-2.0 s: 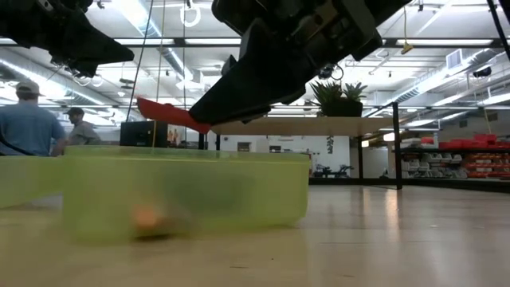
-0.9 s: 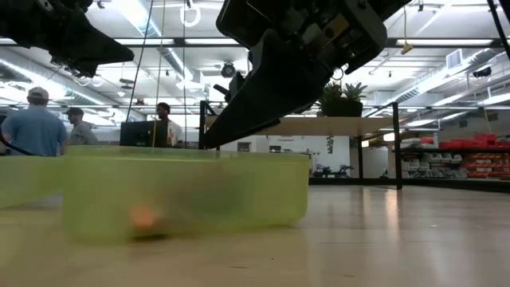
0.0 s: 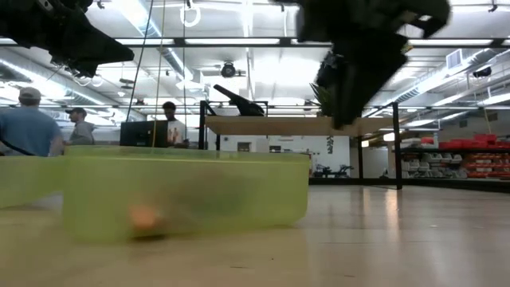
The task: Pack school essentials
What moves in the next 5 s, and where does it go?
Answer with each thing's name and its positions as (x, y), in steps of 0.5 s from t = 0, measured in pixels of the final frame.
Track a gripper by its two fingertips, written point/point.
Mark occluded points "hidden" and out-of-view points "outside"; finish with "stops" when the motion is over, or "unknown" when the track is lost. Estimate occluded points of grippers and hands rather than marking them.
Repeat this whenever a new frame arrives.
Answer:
robot's right gripper: (344, 124)/(335, 129) (466, 146)/(457, 151) outside outside outside outside outside outside outside outside outside

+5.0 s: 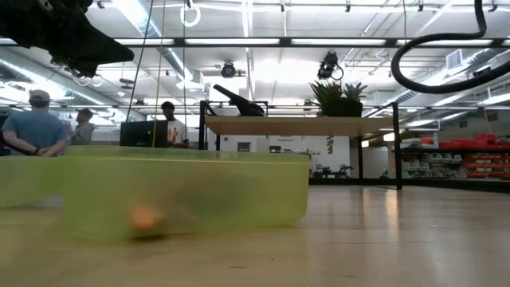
white paper napkin: hidden hidden hidden hidden hidden (474, 178) (386, 146) (325, 124) (272, 100) (220, 83) (175, 71)
robot's right gripper: outside outside outside outside outside outside (381, 122)/(381, 122) (322, 100)/(322, 100) (275, 75)/(275, 75) (231, 43)/(231, 43) (195, 46)/(195, 46)

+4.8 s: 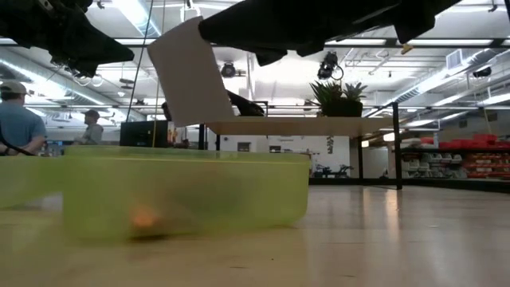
white paper napkin: (190, 74) (154, 65) (114, 94) (139, 109) (163, 123) (182, 130) (173, 104) (193, 97) (221, 96) (241, 96) (229, 107)
robot's right gripper: (201, 36)/(201, 36) (169, 26)/(169, 27) (125, 54)/(125, 54) (138, 86)/(138, 86) (186, 59)/(186, 59) (190, 98)/(190, 98) (191, 65)/(191, 65) (214, 12)/(214, 12) (257, 33)/(257, 33) (267, 57)/(267, 57) (238, 66)/(238, 66)

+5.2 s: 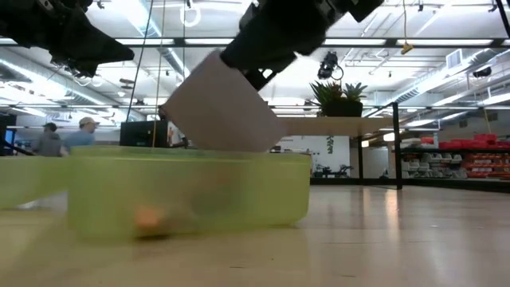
white paper napkin: (225, 111) (179, 53) (163, 71) (156, 107) (144, 142) (160, 142) (148, 137) (154, 142) (146, 154) (156, 173) (174, 183)
robot's right gripper: (225, 61)/(225, 61) outside (184, 28)/(184, 28) (148, 92)/(148, 92) (163, 118)/(163, 118) (164, 105)/(164, 106) (148, 83)/(148, 83) (171, 91)/(171, 91) (168, 105)/(168, 105) (181, 154)/(181, 154) (208, 165)/(208, 165)

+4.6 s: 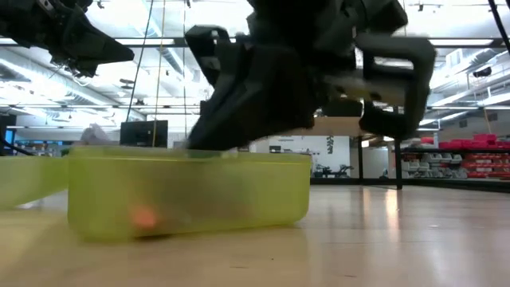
white paper napkin: (159, 177) (177, 184) (194, 190) (203, 186) (204, 179) (207, 192) (207, 192) (200, 196) stops
robot's left gripper: (133, 55)/(132, 53) (133, 55)/(132, 53) (133, 54)/(132, 52) (133, 54)/(132, 51) (127, 49)/(126, 47) (126, 49)/(125, 46) (127, 49)/(125, 46) (126, 44)/(125, 43) (122, 41)/(120, 39) (120, 39)/(119, 37) (121, 36)/(120, 35)
robot's right gripper: (189, 156)/(189, 156) (212, 168)/(212, 168) (215, 177)/(215, 177) (220, 180)/(215, 176) (213, 136)/(190, 116) (210, 107)/(186, 94) (164, 116)/(150, 108) (128, 165)/(122, 159) (136, 170)/(131, 164) (155, 93)/(153, 93) (232, 50)/(230, 51)

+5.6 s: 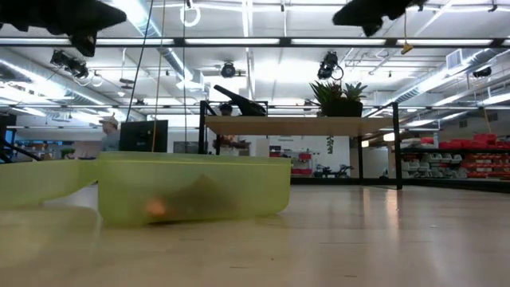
robot's left gripper: (126, 19)/(126, 19) (117, 6)/(117, 6) (108, 1)/(107, 1) outside outside (40, 0)/outside (84, 11)/(84, 11) (120, 39)/(119, 39) stops
robot's right gripper: (332, 21)/(331, 23) (367, 12)/(365, 15) (395, 1)/(393, 4) outside/(407, 3) (408, 8)/(405, 12) (400, 32)/(398, 36) (391, 60)/(390, 61) (389, 68)/(389, 68) (387, 79)/(387, 80) stops

